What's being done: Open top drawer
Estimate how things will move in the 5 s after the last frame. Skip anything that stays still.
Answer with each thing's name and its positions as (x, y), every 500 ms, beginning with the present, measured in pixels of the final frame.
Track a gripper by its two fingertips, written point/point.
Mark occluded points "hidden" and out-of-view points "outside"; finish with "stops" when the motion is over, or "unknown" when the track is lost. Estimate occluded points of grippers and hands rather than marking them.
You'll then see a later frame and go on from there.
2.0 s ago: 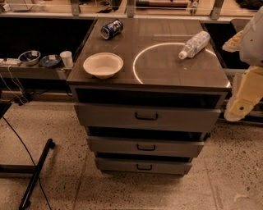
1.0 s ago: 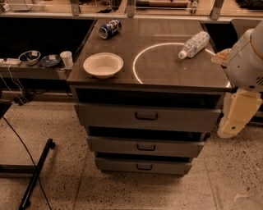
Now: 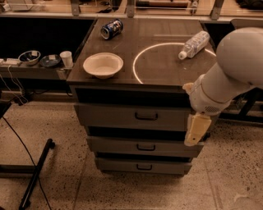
gray top drawer: (147, 112) (147, 112) (147, 112) (147, 112) (147, 112) (147, 112) (147, 112) (147, 116) (147, 118) stops
robot gripper: (183, 87)/(188, 144) (176, 94)/(181, 147) (171, 99)/(177, 148) (170, 102)/(175, 147) (170, 103)/(173, 144) (169, 104)/(170, 141) (169, 105)/(170, 140) (169, 111)/(170, 138) (170, 114)/(172, 139) (171, 110)/(173, 139) (170, 113)/(172, 137)

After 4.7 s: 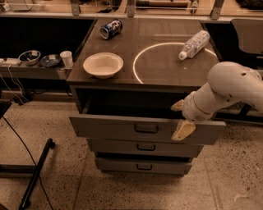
gray top drawer: (147, 119) (147, 121) (147, 122) (147, 124) (147, 124) (147, 124) (147, 124) (147, 124) (147, 126) (147, 128) (147, 132)
robot gripper: (172, 108)/(174, 139) (170, 115)/(172, 136) (168, 123)/(169, 133) (173, 117)/(176, 135) (176, 106)/(180, 137) (173, 103)/(176, 131) (167, 112)/(168, 123) (161, 119)/(162, 122) (156, 124)/(157, 126) (153, 129)/(154, 131) (153, 135)/(155, 137)

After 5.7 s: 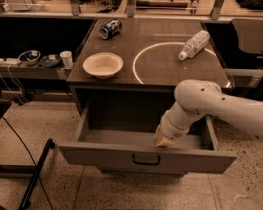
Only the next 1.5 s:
gray top drawer: (147, 136) (147, 140) (147, 143) (147, 145)
robot gripper: (154, 142)/(156, 145) (160, 142)/(161, 145) (165, 141)/(167, 145) (169, 140)/(171, 145)

